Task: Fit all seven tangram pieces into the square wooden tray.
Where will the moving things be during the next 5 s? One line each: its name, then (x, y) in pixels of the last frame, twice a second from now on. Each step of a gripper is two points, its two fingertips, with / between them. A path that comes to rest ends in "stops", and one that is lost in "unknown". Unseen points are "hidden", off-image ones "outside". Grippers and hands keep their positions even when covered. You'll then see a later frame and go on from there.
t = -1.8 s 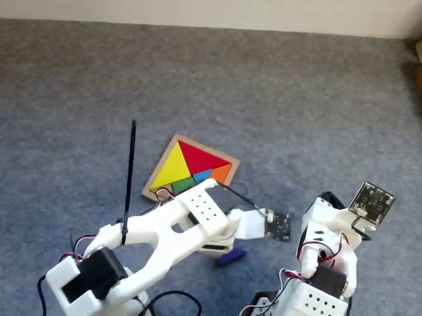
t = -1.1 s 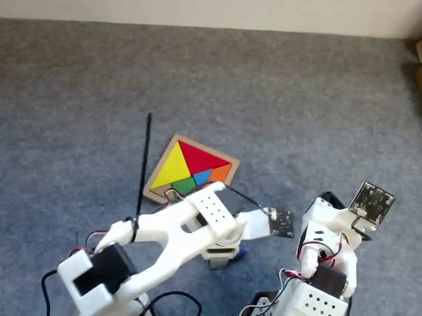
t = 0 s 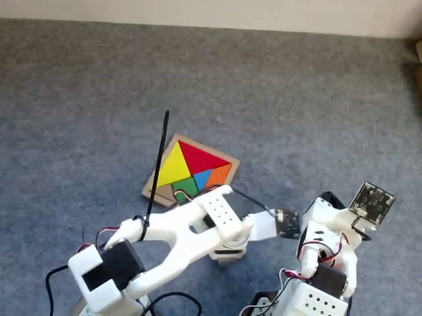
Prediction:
purple triangle tangram piece: (220, 249) (217, 246) (204, 244) (192, 241) (190, 241) (190, 241) (188, 239) (187, 236) (189, 230) (192, 220) (194, 213)
left gripper: (223, 238)/(226, 261) (222, 238)/(225, 254) (209, 234)/(212, 249) (191, 232)/(195, 248) (179, 233)/(181, 262) (180, 231)/(181, 258) (183, 229)/(183, 255) (184, 228)/(184, 251) (187, 222)/(188, 243) (190, 213)/(192, 233) (192, 205)/(196, 224)

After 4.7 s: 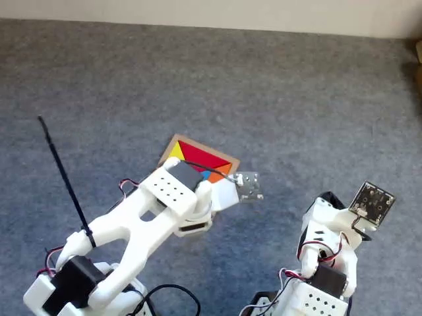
purple triangle tangram piece: (193, 217) (194, 210) (196, 204) (203, 212) (203, 212) (201, 219) (196, 236) stops
left gripper: (191, 209)/(193, 229) (192, 202)/(198, 221) (194, 196)/(202, 213) (191, 196)/(203, 218) (189, 196)/(201, 215) (188, 189)/(201, 206) (186, 174)/(201, 189) (185, 201)/(194, 219) (179, 219)/(179, 238) (189, 223)/(186, 250) (194, 222)/(191, 249)

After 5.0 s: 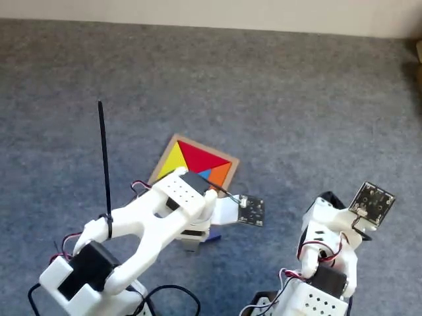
purple triangle tangram piece: (198, 234) (199, 234) (199, 234) (197, 224) (198, 211) (198, 203) (200, 203) stops
left gripper: (194, 222)/(191, 249) (195, 222)/(193, 251) (197, 223)/(195, 253) (198, 215)/(198, 241) (198, 203)/(203, 227) (198, 194)/(207, 219) (194, 189)/(206, 214) (187, 183)/(199, 202) (185, 180)/(198, 197) (190, 183)/(201, 201) (187, 192)/(197, 214)

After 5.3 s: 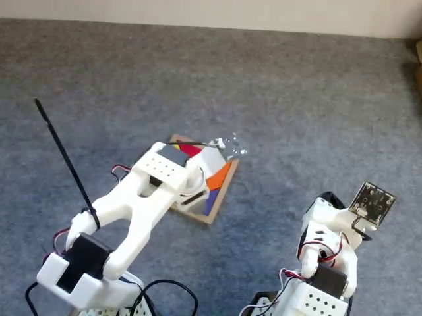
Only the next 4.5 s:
left gripper: (187, 190)/(198, 210) (180, 192)/(187, 201) (151, 202)/(159, 208) (129, 212)/(138, 215) (132, 218)/(141, 221) (125, 216)/(134, 218) (112, 220)/(121, 221) (113, 226)/(122, 227) (113, 230)/(123, 231) (113, 230)/(123, 231)
right gripper: (327, 212)/(319, 207) (327, 212)/(319, 207) (318, 212)/(309, 208) (308, 213)/(299, 210) (298, 219)/(290, 217) (297, 229)/(288, 227) stops

